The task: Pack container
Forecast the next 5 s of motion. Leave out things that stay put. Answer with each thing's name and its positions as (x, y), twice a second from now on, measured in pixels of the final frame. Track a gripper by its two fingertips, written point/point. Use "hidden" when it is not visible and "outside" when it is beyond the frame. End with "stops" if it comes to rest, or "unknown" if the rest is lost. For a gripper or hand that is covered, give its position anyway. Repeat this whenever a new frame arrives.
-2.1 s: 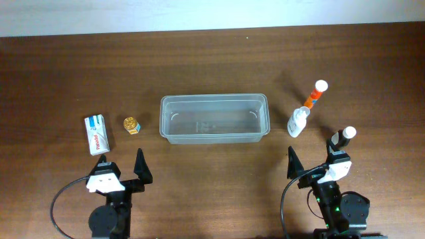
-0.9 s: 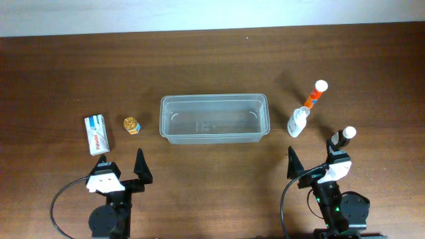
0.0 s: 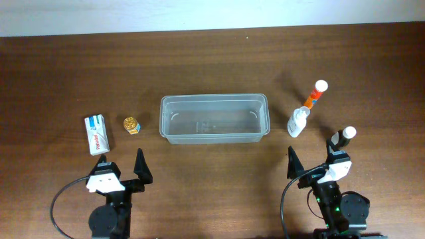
white plastic bottle: (298, 122) (298, 122) (298, 122) (298, 122) (298, 122) (298, 122) (298, 122) (298, 122) (299, 122) (290, 117) (274, 109)
robot's right gripper: (291, 147)/(323, 141) (292, 145)/(325, 139) (305, 127)/(341, 122) (306, 94)/(343, 96) (295, 112)/(325, 116) (287, 117)/(316, 117) (284, 122)/(311, 122) (290, 119)/(310, 118) (296, 119)/(303, 119) (296, 118)/(303, 118) (287, 90)/(295, 90)

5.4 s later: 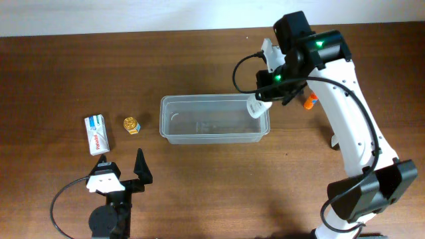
white plastic bottle: (262, 102) (255, 104) (252, 106) (252, 108) (254, 110) (257, 112) (259, 112) stops
robot's right gripper: (258, 97)/(265, 96) (248, 98)/(256, 97) (244, 102)/(251, 101) (243, 102)/(251, 102) (245, 110)/(252, 109) (250, 108)/(260, 107) (248, 110)/(263, 109) (249, 93)/(272, 93) (286, 77)/(317, 82) (345, 111)/(382, 129) (336, 130)/(366, 148)

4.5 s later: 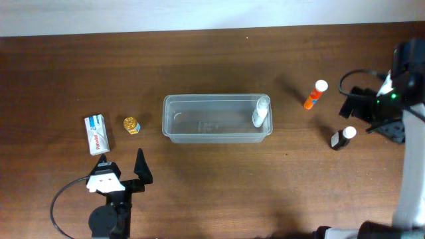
dark bottle with white cap: (343, 138) (343, 138) (343, 138) (343, 138) (340, 139) (338, 143) (343, 131) (297, 105) (268, 94) hidden (242, 108)
robot's right gripper: (344, 114)/(380, 132) (336, 129)/(367, 146) (333, 122)/(363, 137) (331, 127)/(353, 138) (338, 133)/(344, 136) (336, 136)/(342, 138) (339, 122)/(345, 125) (298, 89)/(305, 90) (250, 92)/(258, 91) (240, 98)/(247, 98) (233, 102)/(240, 102)

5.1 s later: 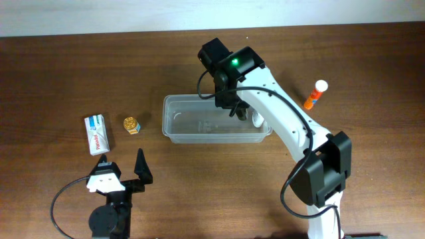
dark bottle with white cap: (242, 108) (244, 109) (246, 112) stops
robot's right gripper: (234, 102)/(241, 101) (237, 102)/(244, 102) (240, 106)/(246, 106) (238, 105)/(245, 105) (238, 107)/(246, 107) (240, 107)/(251, 108) (241, 101)/(254, 102) (245, 79)/(269, 80) (303, 64)/(333, 72) (317, 85)/(344, 92) (311, 84)/(334, 88)

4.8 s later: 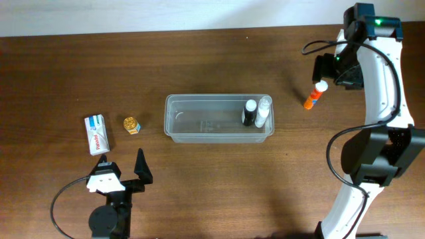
orange tube with white cap: (315, 94) (315, 94) (315, 94) (315, 97) (316, 97) (319, 92) (288, 77) (248, 98) (248, 113) (257, 110) (259, 114)
robot's right gripper: (313, 82)/(340, 87) (310, 86)/(331, 89) (307, 89)/(320, 91) (310, 93)/(317, 94) (312, 93)/(317, 94) (316, 92)/(319, 93) (284, 71)/(288, 71) (240, 95)/(247, 93) (245, 116)/(252, 114) (254, 108)/(260, 106) (256, 113)/(262, 111)

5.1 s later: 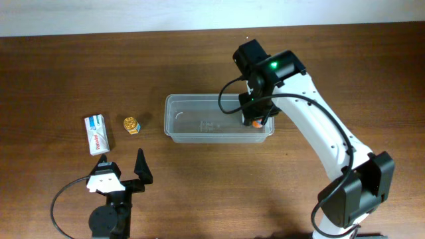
orange tube with white cap: (259, 116) (254, 122) (252, 124) stops
robot's right gripper: (255, 115)/(261, 113) (251, 121)/(256, 120) (250, 124)/(256, 123) (250, 125)/(256, 124) (250, 124)/(256, 124) (249, 124)/(255, 124) (248, 126)/(257, 127) (247, 124)/(256, 125) (243, 110)/(258, 110) (265, 72)/(300, 74) (359, 70)/(396, 90)

